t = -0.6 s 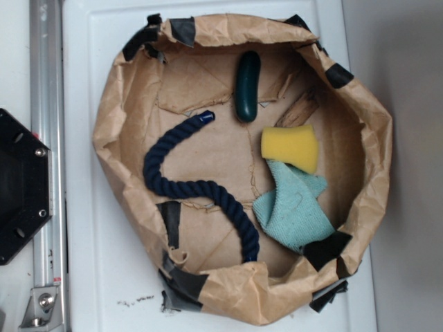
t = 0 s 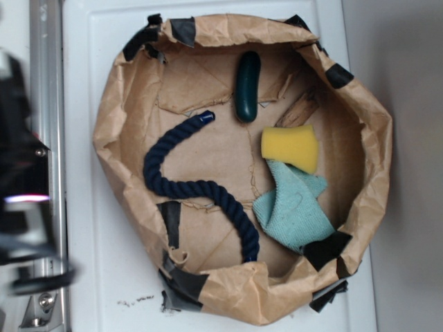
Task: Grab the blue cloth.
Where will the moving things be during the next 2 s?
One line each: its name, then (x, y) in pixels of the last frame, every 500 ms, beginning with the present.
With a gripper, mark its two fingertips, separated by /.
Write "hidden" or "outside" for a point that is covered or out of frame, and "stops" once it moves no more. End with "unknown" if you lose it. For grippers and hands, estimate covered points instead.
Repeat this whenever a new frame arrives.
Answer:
black robot gripper: (10, 73)/(33, 225) (211, 98)/(225, 233) (300, 145)/(262, 246) (316, 167)/(260, 242) (323, 181)/(264, 234)

